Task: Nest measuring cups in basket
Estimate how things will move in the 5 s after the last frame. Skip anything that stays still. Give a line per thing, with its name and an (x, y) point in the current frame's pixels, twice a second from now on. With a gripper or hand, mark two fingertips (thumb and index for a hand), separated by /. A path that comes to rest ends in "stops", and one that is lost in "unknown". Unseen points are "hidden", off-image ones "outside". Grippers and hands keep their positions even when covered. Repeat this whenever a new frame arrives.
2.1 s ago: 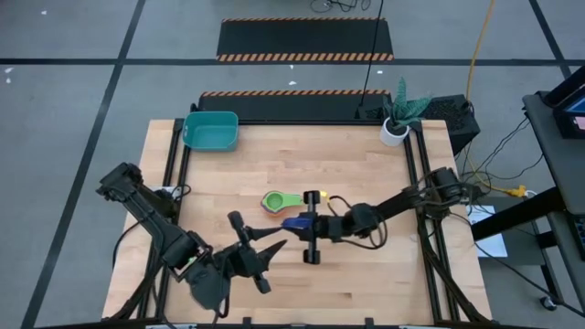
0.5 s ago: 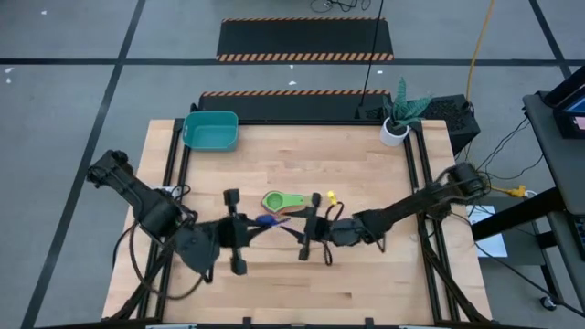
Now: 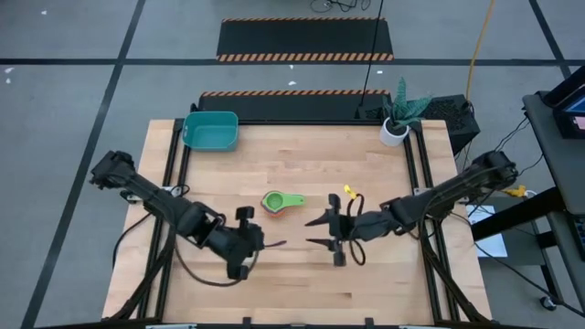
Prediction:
blue measuring cup: (270, 245) (273, 252) (273, 255) (274, 252) (273, 251) (280, 239) (288, 209) (282, 202) stops
robot's left gripper: (263, 247)/(263, 247) (268, 254)/(268, 255) (268, 257)/(268, 257) (269, 254)/(269, 255) (270, 251)/(270, 253) (273, 218)/(274, 232) (271, 203)/(274, 220) stops
robot's right gripper: (306, 237)/(306, 224) (299, 252)/(298, 239) (289, 257)/(286, 246) (282, 256)/(280, 248) (282, 251)/(282, 251) (290, 241)/(290, 241) (302, 211)/(302, 211) (293, 201)/(293, 201) stops

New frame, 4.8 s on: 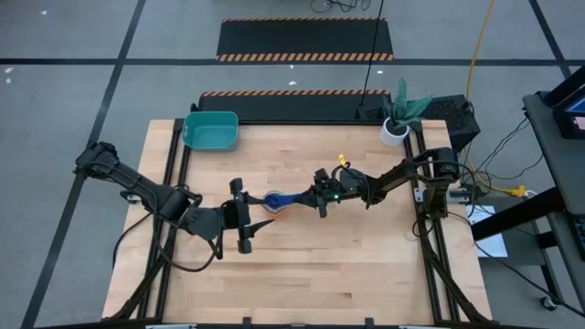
robot's right gripper: (292, 200)/(292, 200) (292, 200)/(292, 200) (292, 200)/(292, 200) (292, 200)/(293, 199) (293, 197)/(294, 193) (293, 209)/(295, 197) (286, 224)/(291, 202) (288, 219)/(294, 197) (289, 214)/(295, 192) stops

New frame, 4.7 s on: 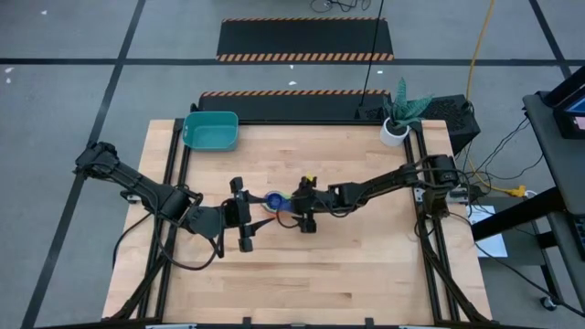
robot's left gripper: (272, 201)/(275, 217) (272, 206)/(274, 223) (270, 207)/(272, 224) (271, 202)/(273, 219) (270, 190)/(273, 205) (272, 186)/(276, 200) (287, 182)/(291, 196) (295, 188)/(296, 206) (296, 190)/(296, 209) (294, 196)/(294, 213) (295, 198)/(294, 211)
robot's right gripper: (292, 215)/(293, 194) (293, 210)/(293, 194) (292, 209)/(292, 197) (292, 209)/(291, 199) (293, 209)/(292, 196) (316, 208)/(316, 192) (327, 212)/(328, 197) (333, 217)/(333, 202) stops

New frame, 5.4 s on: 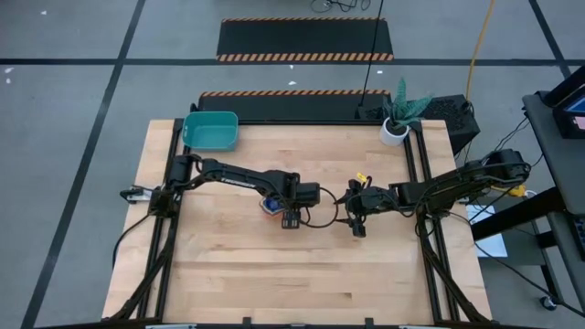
blue measuring cup: (282, 203) (280, 201) (272, 195) (262, 179) hidden (219, 113) (215, 122) (212, 129) stops
green-topped stack of measuring cups: (279, 204) (277, 203) (269, 197) (259, 181) hidden (218, 119) (213, 127) (210, 133) (211, 134) stops
human hand: outside outside outside outside outside (195, 321)/(182, 317) (186, 313)/(175, 308) (183, 309)/(173, 303) stops
robot's left gripper: (295, 198)/(294, 212) (294, 201)/(293, 209) (286, 198)/(285, 206) (276, 171)/(274, 179) (256, 131)/(255, 140) (240, 114)/(240, 122) (231, 124)/(231, 131) (228, 129)/(228, 136) stops

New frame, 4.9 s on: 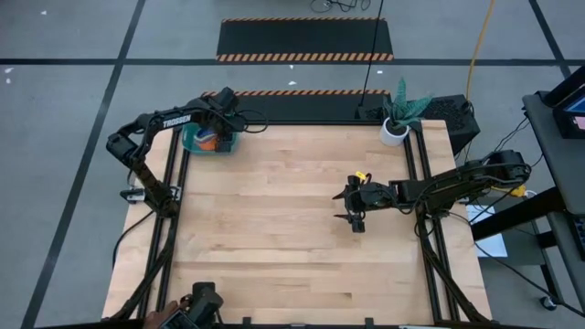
human hand: (185, 306)/(175, 302) (182, 308)/(172, 303) (175, 319)/(169, 312) outside outside outside outside outside outside outside outside
robot's left gripper: (229, 131)/(229, 138) (229, 130)/(231, 138) (225, 115)/(229, 127) (226, 138)/(231, 148) (240, 194)/(241, 195) (248, 219)/(248, 219) (251, 217)/(251, 217) (253, 209)/(253, 210) (253, 209)/(253, 210) (252, 210)/(252, 210) (241, 202)/(240, 202)
robot's right gripper: (334, 214)/(333, 199) (334, 214)/(333, 199) (334, 215)/(333, 199) (330, 213)/(329, 197) (329, 205)/(329, 199) (340, 215)/(340, 215) (356, 213)/(356, 212) (365, 213)/(365, 213) (366, 215)/(366, 215) (370, 207)/(370, 207) (368, 207)/(368, 207)

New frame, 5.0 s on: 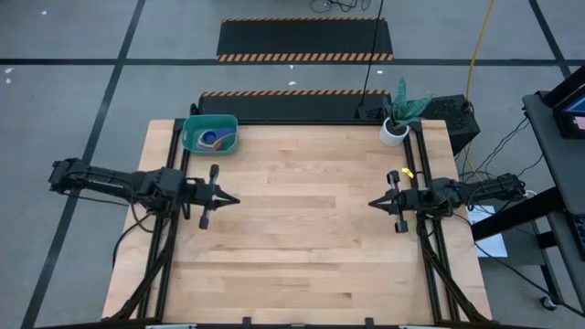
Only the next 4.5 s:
robot's left gripper: (241, 202)/(240, 202) (239, 201)/(239, 202) (239, 201)/(239, 201) (240, 203)/(240, 204) (240, 206)/(240, 207) (240, 208)/(240, 208) (236, 209)/(236, 209) (232, 201)/(232, 201) (229, 199)/(229, 200) (229, 196)/(229, 196)

